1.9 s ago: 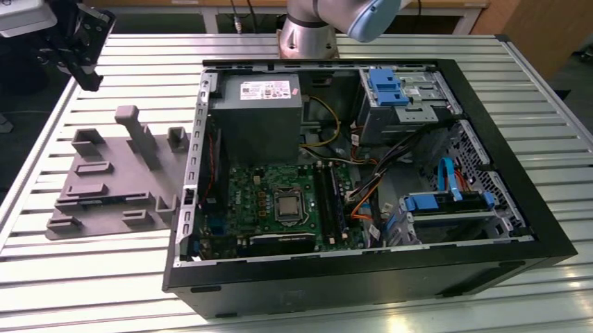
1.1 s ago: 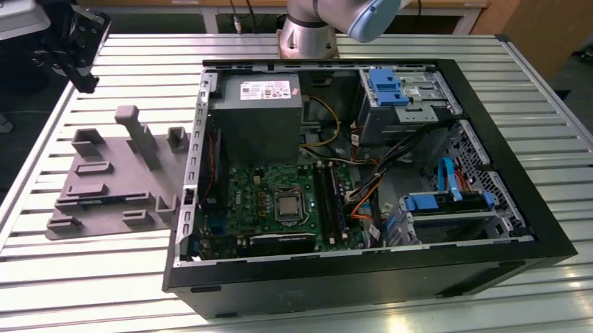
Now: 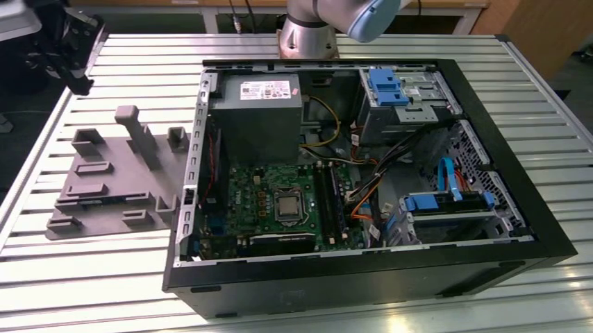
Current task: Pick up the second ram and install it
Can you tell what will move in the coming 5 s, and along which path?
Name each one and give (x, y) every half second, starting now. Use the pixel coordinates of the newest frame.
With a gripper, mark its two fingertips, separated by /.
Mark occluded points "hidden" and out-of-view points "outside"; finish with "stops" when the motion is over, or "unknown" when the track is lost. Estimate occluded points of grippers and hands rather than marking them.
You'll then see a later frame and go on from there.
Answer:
gripper: (85, 96)/(84, 96) (82, 98)/(82, 98) (80, 99)/(79, 99) (77, 100)/(77, 100) (74, 101)/(74, 101) (72, 102)/(71, 102) (69, 104)/(69, 104) (66, 105)/(66, 105) (64, 107)/(63, 107) (62, 109)/(61, 109) (60, 112)/(60, 112)

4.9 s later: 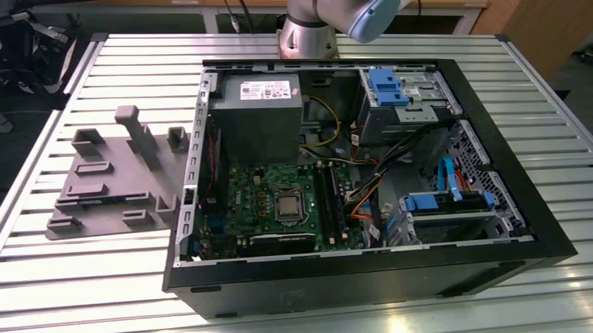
gripper: (61, 111)/(60, 111) (60, 114)/(59, 114) (59, 115)/(59, 115) (59, 116)/(58, 116) (58, 118)/(58, 118) (58, 119)/(58, 119) (58, 120)/(57, 120) stops

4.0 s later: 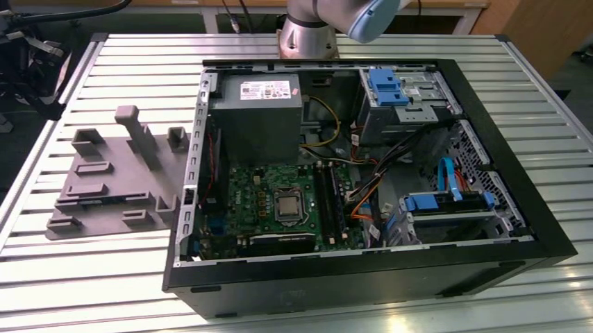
gripper: (57, 122)/(56, 122) (56, 122)/(56, 122) (56, 124)/(56, 124) (56, 126)/(56, 126) (56, 128)/(56, 128) (57, 130)/(56, 130) (57, 133)/(57, 133) (58, 135)/(57, 135) (59, 138)/(58, 138) (60, 140)/(59, 140) (61, 142)/(60, 142)

